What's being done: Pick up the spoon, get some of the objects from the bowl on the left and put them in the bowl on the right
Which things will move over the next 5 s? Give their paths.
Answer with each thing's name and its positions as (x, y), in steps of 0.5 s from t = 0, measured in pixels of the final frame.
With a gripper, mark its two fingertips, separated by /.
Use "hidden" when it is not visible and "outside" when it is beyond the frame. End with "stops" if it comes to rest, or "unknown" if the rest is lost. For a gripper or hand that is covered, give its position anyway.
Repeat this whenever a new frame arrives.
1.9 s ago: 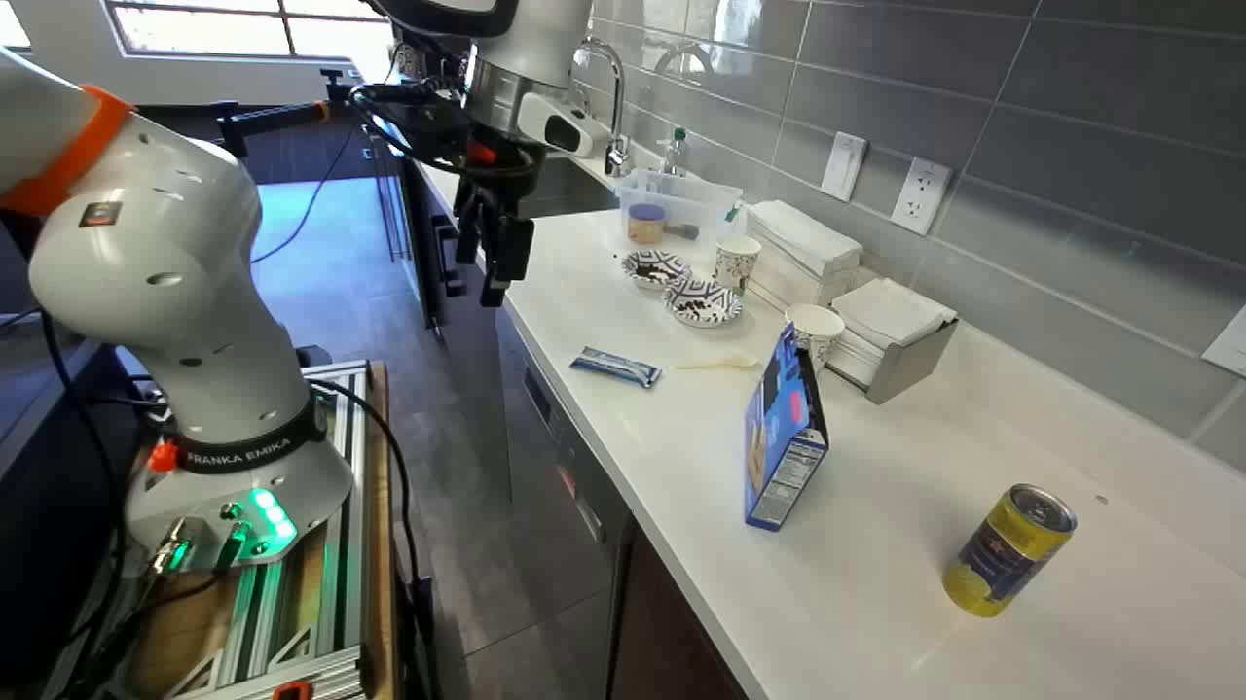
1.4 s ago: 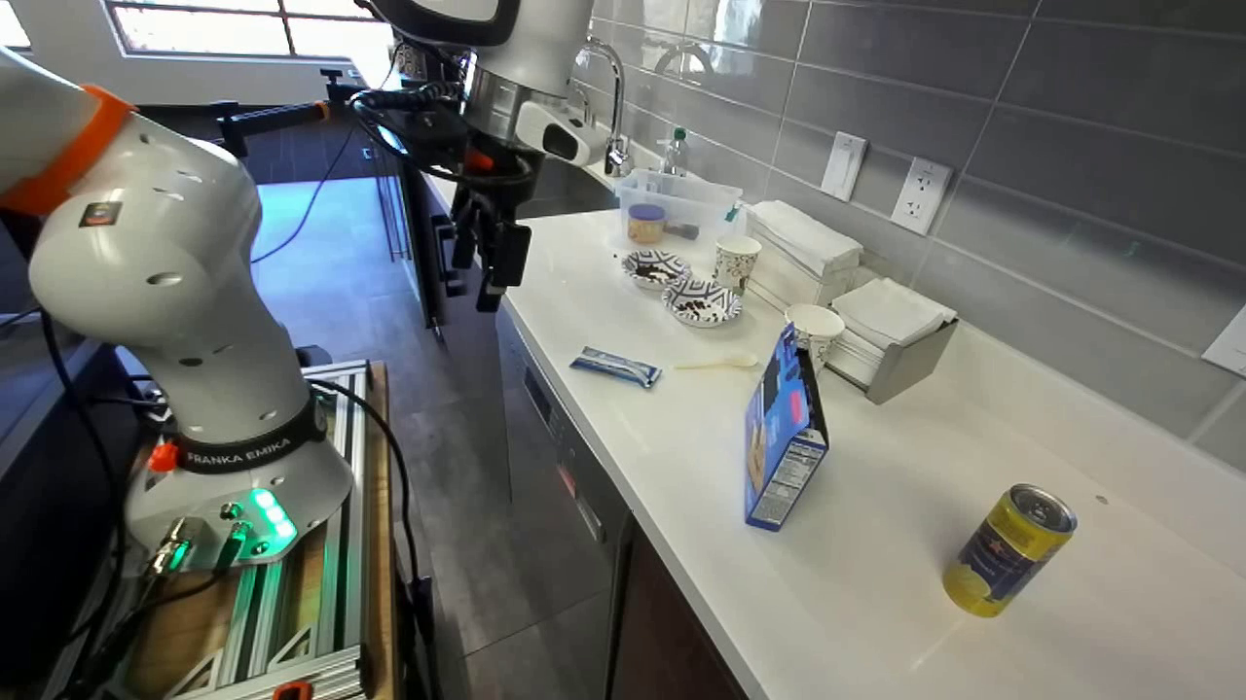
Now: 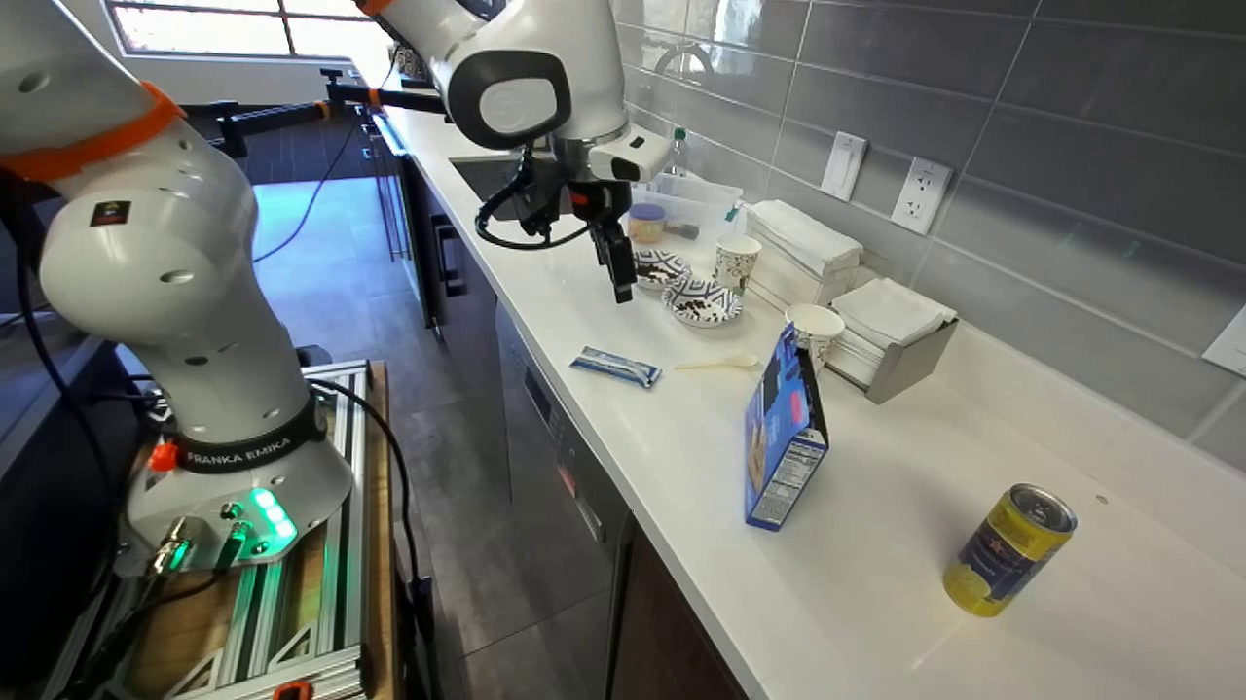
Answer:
cream plastic spoon: (722, 364) (722, 364) (722, 364) (722, 364) (722, 364) (722, 364) (722, 364) (722, 364) (722, 362) (729, 345) (735, 314)
gripper: (624, 300)/(606, 266) (652, 330)/(636, 295) (652, 346)/(637, 310) (655, 345)/(641, 309) (677, 332)/(661, 296) (703, 351)/(685, 316) (714, 363)/(694, 330) (717, 372)/(698, 342) (719, 363)/(711, 350) (722, 351)/(719, 346) (741, 311)/(738, 307)

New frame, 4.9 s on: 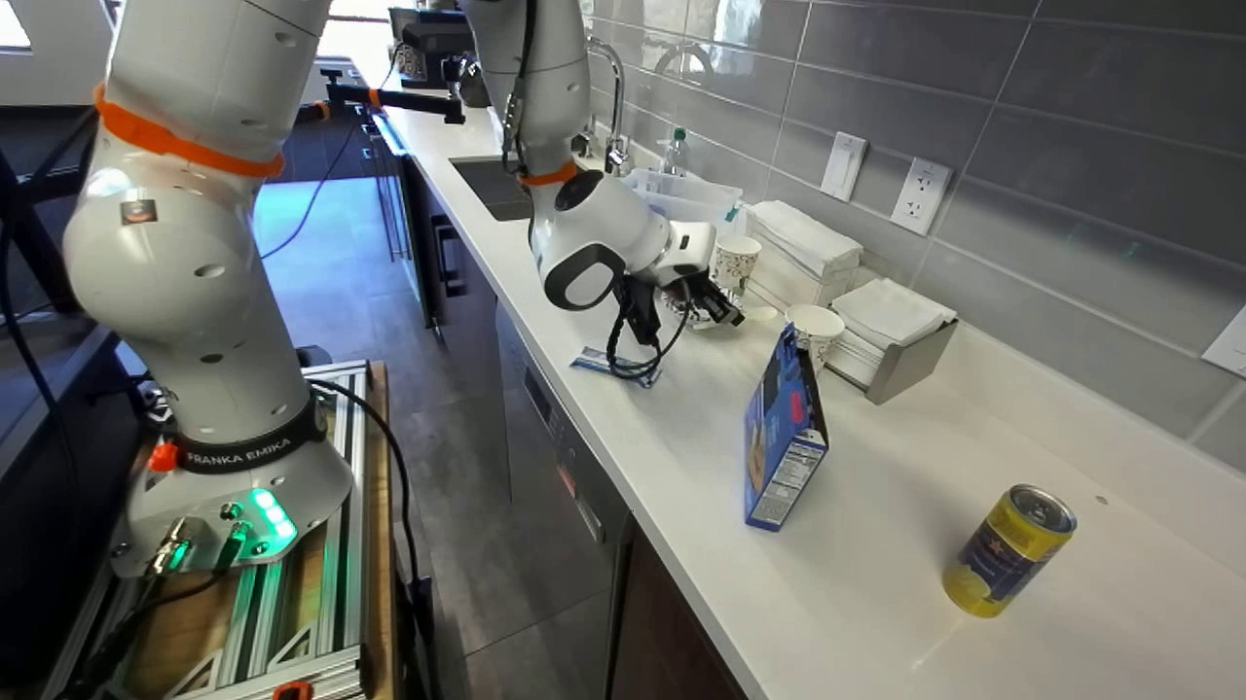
cream plastic spoon: (744, 317) (712, 307) (681, 293) (648, 256) (615, 220) (604, 226) (617, 229) (624, 238) (632, 246) (636, 252) (638, 257)
gripper: (739, 319)/(735, 315) (725, 302)/(721, 298) (669, 283)/(665, 279) (618, 221)/(615, 215) (614, 220)/(612, 214) (601, 234)/(599, 228) (610, 242)/(609, 236) (620, 243)/(620, 237) (622, 247)/(624, 242) stops

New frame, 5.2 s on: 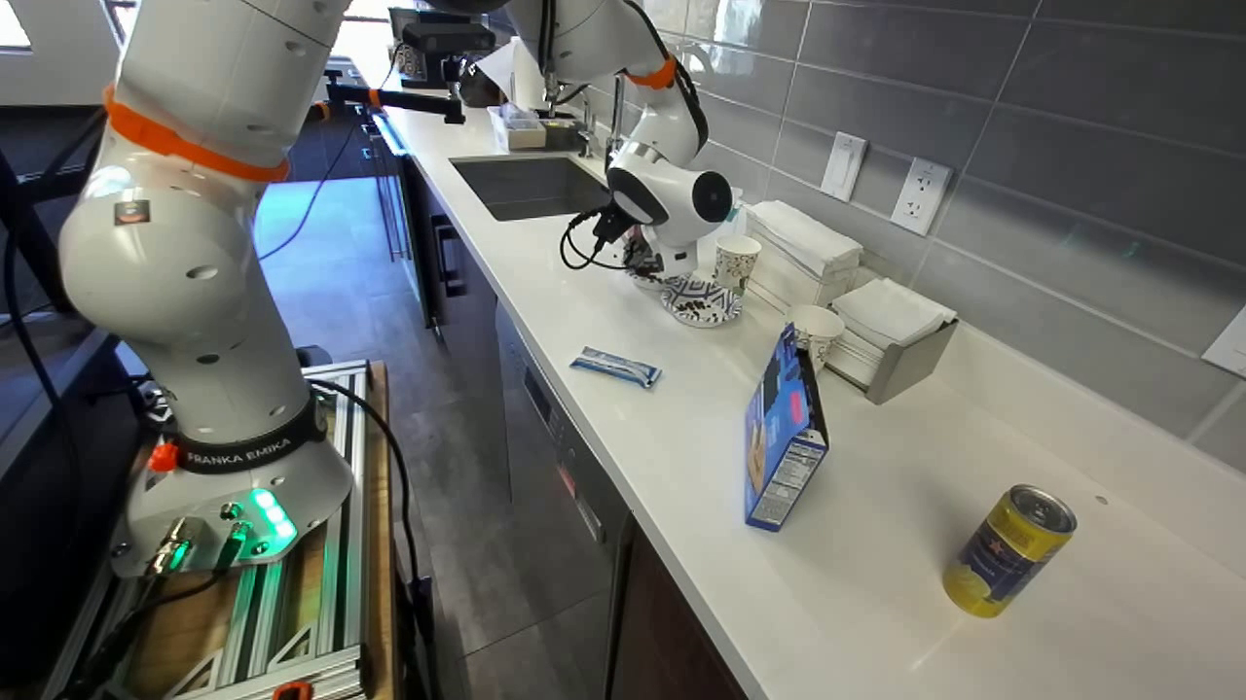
cream plastic spoon: (639, 259) (632, 261) (630, 263) (633, 266) (639, 268) (646, 268) (653, 269) (660, 272) (667, 275) stops
gripper: (628, 251)/(631, 246) (619, 247)/(622, 242) (618, 253)/(621, 248) (622, 255)/(624, 249) (615, 257)/(615, 251) (624, 265)/(623, 259) (630, 267)/(629, 261) (639, 272)/(636, 267) (653, 277)/(650, 272) (664, 282)/(661, 277) (668, 279)/(664, 275)

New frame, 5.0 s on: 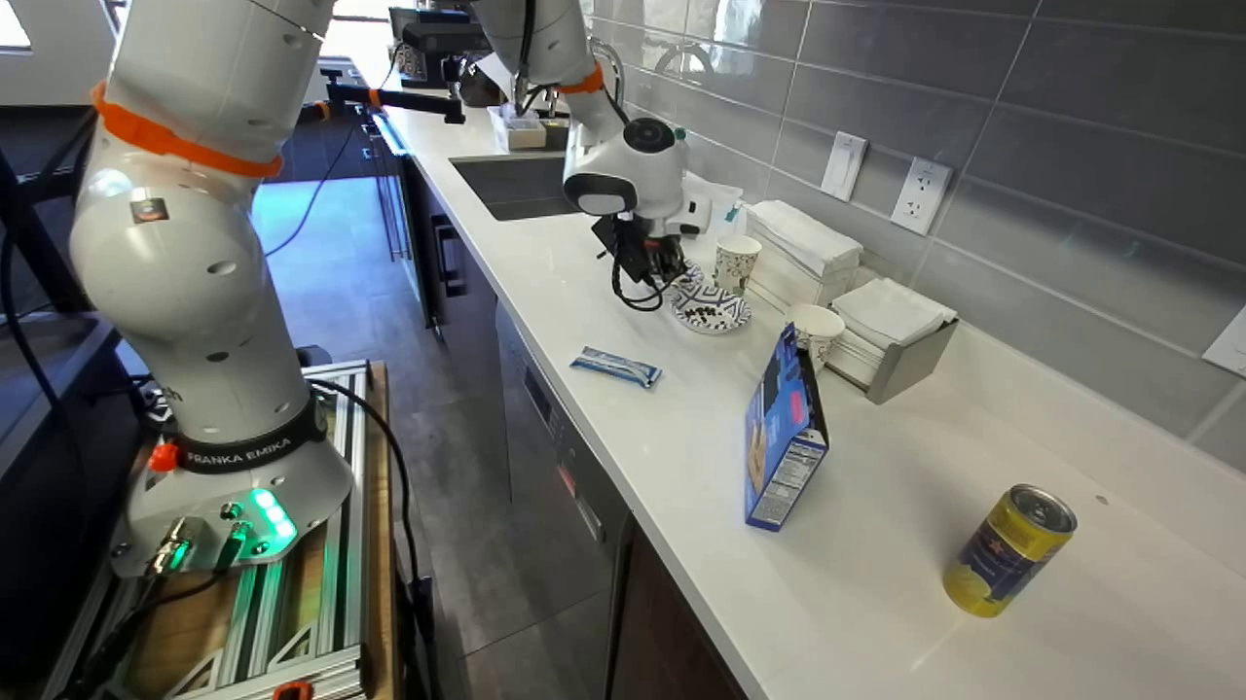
cream plastic spoon: (674, 276) (674, 272) (676, 268) (683, 269) (693, 278) (694, 278) (699, 282) (701, 280) (707, 281) (712, 281) (717, 284)
gripper: (668, 279)/(664, 275) (663, 268)/(659, 265) (668, 259)/(663, 256) (687, 265)/(682, 263) (697, 277)/(691, 274) (699, 284)/(693, 282) (699, 280)/(692, 279) (702, 277)/(696, 278) (714, 281)/(707, 283) stops

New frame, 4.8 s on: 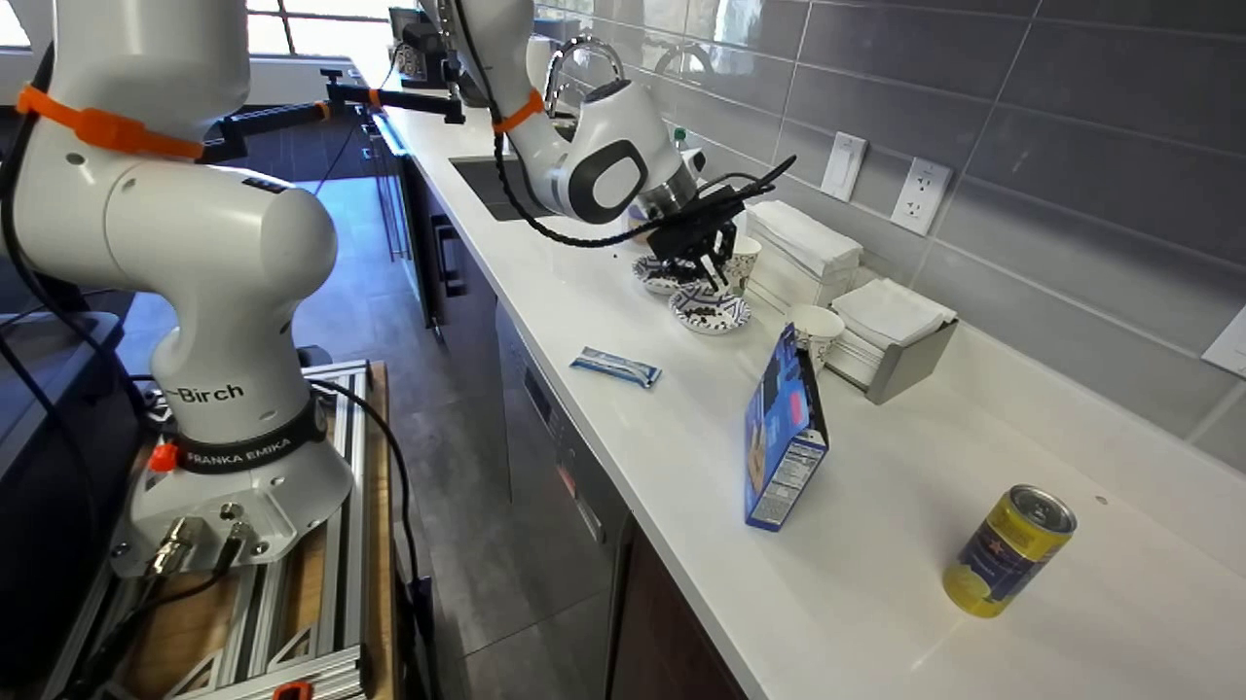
cream plastic spoon: (720, 286) (713, 282) (728, 290) (741, 296) (697, 274) (660, 258) (651, 263) (642, 269) (636, 290) (633, 319) (624, 316)
gripper: (723, 283)/(716, 287) (719, 279)/(713, 284) (729, 279)/(723, 284) (748, 300)/(740, 303) (710, 290)/(701, 290) (666, 259)/(658, 257) (659, 259)/(651, 257) (651, 260)/(643, 259) (643, 297)/(636, 298) (643, 321)/(636, 322) (632, 317)/(626, 320)

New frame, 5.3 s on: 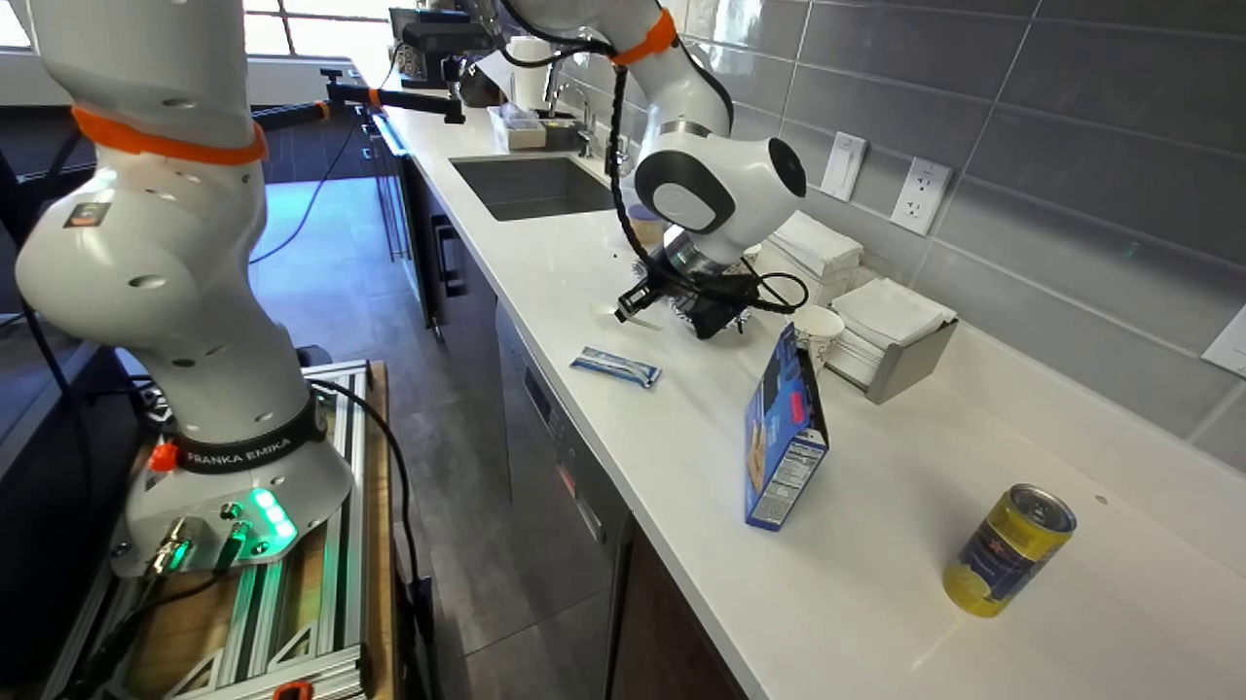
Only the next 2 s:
cream plastic spoon: (617, 315) (619, 328) (619, 335) (618, 341) (617, 346)
gripper: (625, 316)/(620, 319) (627, 327)/(623, 331) (633, 326)/(623, 336) (666, 280)/(645, 306) (722, 247)/(688, 276)

